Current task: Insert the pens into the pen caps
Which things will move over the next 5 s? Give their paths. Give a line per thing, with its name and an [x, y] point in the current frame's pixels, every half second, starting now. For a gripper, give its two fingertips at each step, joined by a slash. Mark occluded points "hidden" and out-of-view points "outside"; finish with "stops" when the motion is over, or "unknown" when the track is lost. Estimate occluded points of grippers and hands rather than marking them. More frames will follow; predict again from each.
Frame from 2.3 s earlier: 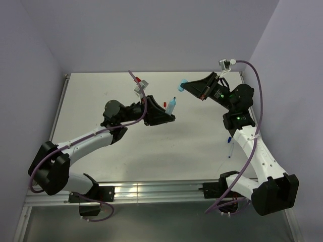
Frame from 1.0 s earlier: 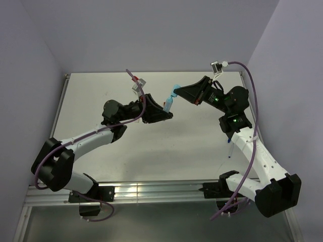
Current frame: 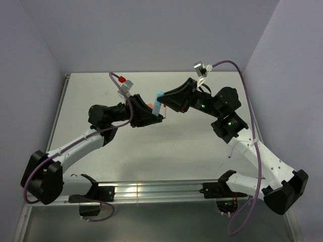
light blue highlighter body: [157, 107] [153, 112] [151, 113] [156, 102] [166, 100] [170, 105] [171, 109] [173, 112] stops
light blue highlighter cap: [159, 98] [156, 104] [153, 105] [159, 90] [167, 89] [171, 95] [173, 100] [174, 104] stops
robot's left gripper: [163, 117]/[162, 119] [159, 122]/[158, 124] [158, 122]/[158, 124] [161, 111]/[161, 115] [148, 114]/[153, 117] [141, 122]/[147, 124] [140, 124]/[146, 127] [139, 124]/[145, 127] [140, 127]/[146, 129] stops
robot's right gripper: [157, 98]/[158, 97] [152, 106]/[153, 104] [149, 107]/[150, 104] [154, 92]/[156, 91] [172, 77]/[174, 77] [170, 109]/[172, 109] [170, 104]/[174, 104] [177, 101]/[184, 102] [207, 120]/[213, 124] [230, 131]/[236, 136] [232, 140]/[236, 144]

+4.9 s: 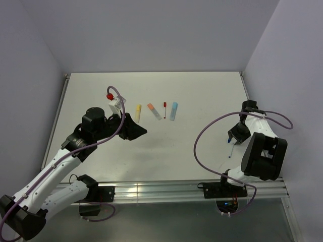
thin white pen with blue end: [231, 150] [231, 150] [230, 149] [229, 148] [228, 148] [221, 141] [197, 122] [170, 110] [162, 110] [159, 111] [155, 110]
robot's left gripper: [140, 128]/[146, 130] [140, 127]/[146, 130] [140, 127]/[146, 130] [141, 128]/[147, 130] [141, 128]/[147, 130] [142, 130]/[148, 132] [154, 126]/[158, 127] [163, 116]/[167, 116] [164, 114]/[168, 115] [166, 114]/[166, 114] [163, 115]/[163, 115]
robot's right gripper: [231, 140]/[236, 144] [234, 144]/[237, 148] [233, 144]/[236, 148] [233, 145]/[234, 147] [233, 145]/[233, 145] [230, 139]/[230, 139] [202, 112]/[202, 112] [173, 101]/[173, 101] [163, 99]/[163, 99] [161, 101]/[161, 101] [168, 95]/[176, 98]

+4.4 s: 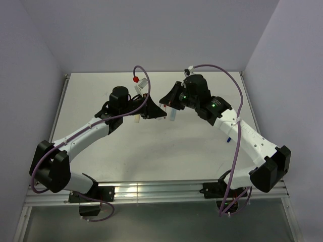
thin white pen with blue end: [159, 111] [156, 110] [149, 117] [141, 129] [139, 133] [139, 133] [139, 133] [141, 131] [151, 120] [162, 108] [166, 110]
small dark blue pen cap: [229, 140] [229, 140] [229, 140] [229, 140] [229, 140] [229, 140] [229, 139] [221, 129] [199, 106] [181, 94] [175, 95]
robot's left gripper: [166, 114]/[167, 114] [165, 114]/[165, 114] [155, 125]/[155, 125] [145, 140]/[146, 140] [144, 141]/[144, 141] [144, 141]/[144, 141] [144, 141]/[144, 141] [144, 140]/[145, 140] [157, 124]/[157, 124] [169, 115]/[170, 115] [173, 117]/[173, 117]
robot's right gripper: [161, 101]/[161, 101] [163, 97]/[170, 100] [216, 112]/[223, 117] [227, 131]/[233, 135] [229, 135]/[234, 139] [230, 135]/[233, 139] [231, 137]/[232, 138] [228, 134]/[229, 135] [196, 94]/[197, 95] [183, 92]/[184, 92] [175, 89]/[176, 90]

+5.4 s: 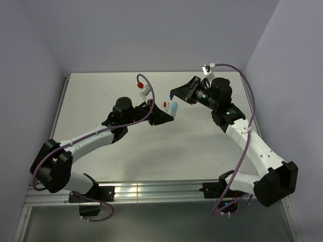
small dark blue pen cap: [171, 96] [169, 98] [169, 98] [169, 98] [169, 98] [170, 97] [169, 98] [168, 99] [168, 100] [166, 101] [162, 101]
robot's left gripper: [173, 118]/[173, 118] [173, 118]/[173, 119] [173, 118]/[173, 118] [173, 118]/[173, 118] [173, 118]/[173, 118] [173, 118]/[173, 118] [173, 118]/[173, 118] [172, 118]/[173, 118] [172, 118]/[172, 118] [171, 117]/[172, 118] [168, 115]/[168, 115]
robot's right gripper: [172, 91]/[172, 91] [169, 93]/[170, 93] [168, 93]/[169, 94] [169, 93]/[169, 94] [169, 93]/[170, 93] [170, 92]/[170, 93] [169, 93]/[170, 94] [168, 93]/[169, 94] [168, 94]/[169, 95] [167, 96]/[168, 96] [162, 95]/[163, 95]

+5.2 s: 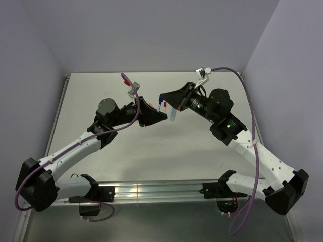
thin white pen with blue end: [159, 109] [158, 109] [157, 110] [155, 112] [154, 112] [160, 105] [171, 101] [183, 107] [184, 115] stops
small dark blue pen cap: [160, 100] [160, 100] [159, 101] [157, 103] [157, 103] [162, 95] [174, 90] [185, 99] [186, 108] stops
robot's left gripper: [166, 115]/[166, 115] [167, 113]/[167, 114] [166, 115]/[166, 116] [164, 119]/[164, 120] [163, 120]/[163, 121] [166, 106]/[167, 110] [156, 104]/[161, 110] [140, 105]/[148, 107] [136, 104]/[144, 106] stops
robot's right gripper: [161, 95]/[162, 95] [161, 94]/[162, 93] [157, 96]/[158, 95] [153, 101]/[154, 99] [152, 102]/[152, 100] [157, 95]/[158, 95] [179, 78]/[181, 78] [186, 98]/[187, 98] [185, 105]/[187, 105] [183, 105]/[190, 106] [192, 83]/[205, 88]

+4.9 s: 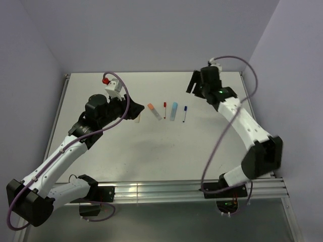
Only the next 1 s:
robot's right gripper: [189, 88]/[201, 92] [204, 97]/[219, 102] [203, 99]/[218, 103]

